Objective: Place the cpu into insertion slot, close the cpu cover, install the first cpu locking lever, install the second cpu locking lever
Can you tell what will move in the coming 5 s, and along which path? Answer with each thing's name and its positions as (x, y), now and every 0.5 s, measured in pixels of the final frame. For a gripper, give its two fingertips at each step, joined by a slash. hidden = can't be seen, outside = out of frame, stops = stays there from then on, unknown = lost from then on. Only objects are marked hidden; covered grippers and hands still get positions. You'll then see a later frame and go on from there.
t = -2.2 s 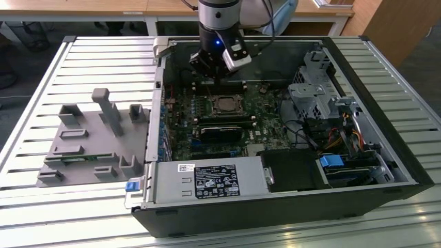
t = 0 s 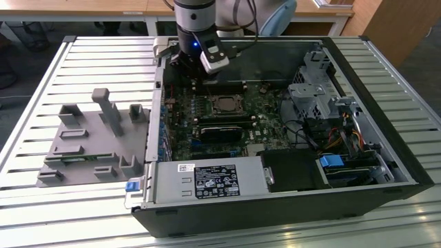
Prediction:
metal cpu locking lever: (209, 90) (209, 90) (209, 90) (209, 90) (209, 90) (209, 90) (209, 89) (211, 88) (217, 89) (223, 90) (223, 90)
gripper: (201, 93)/(201, 93) (200, 92)/(200, 92) (200, 91)/(200, 91) (200, 90)/(199, 90) (200, 89)/(199, 89) (200, 88)/(200, 88) (202, 87)/(202, 87) (207, 87)/(206, 87) (212, 87)/(212, 87) (218, 87)/(218, 87) (219, 87)/(219, 87)

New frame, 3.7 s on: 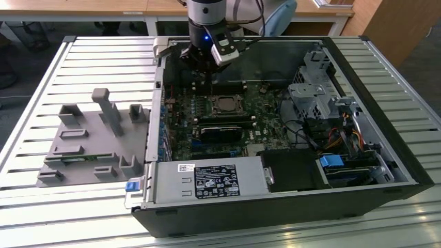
metal cpu locking lever: (212, 87) (220, 89) (223, 90) stops
gripper: (209, 87)/(209, 87) (215, 87)/(215, 87) (219, 87)/(219, 87) (219, 87)/(219, 87) (220, 88)/(219, 88) (220, 88)/(219, 88) (220, 88)/(220, 88) (222, 89)/(222, 89) (223, 89)/(223, 89) stops

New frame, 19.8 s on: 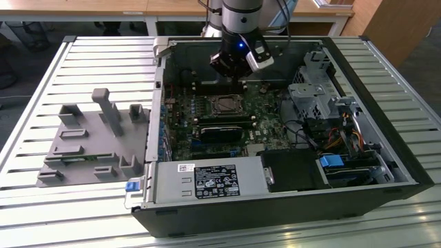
gripper: (234, 90)/(234, 90) (234, 93)/(234, 93) (234, 96)/(234, 96) (235, 100)/(235, 100) (236, 102)/(235, 102) (236, 103)/(235, 103) (236, 107)/(236, 107) (236, 110)/(236, 110) (233, 111)/(233, 111) (229, 112)/(229, 112) (225, 113)/(225, 113)

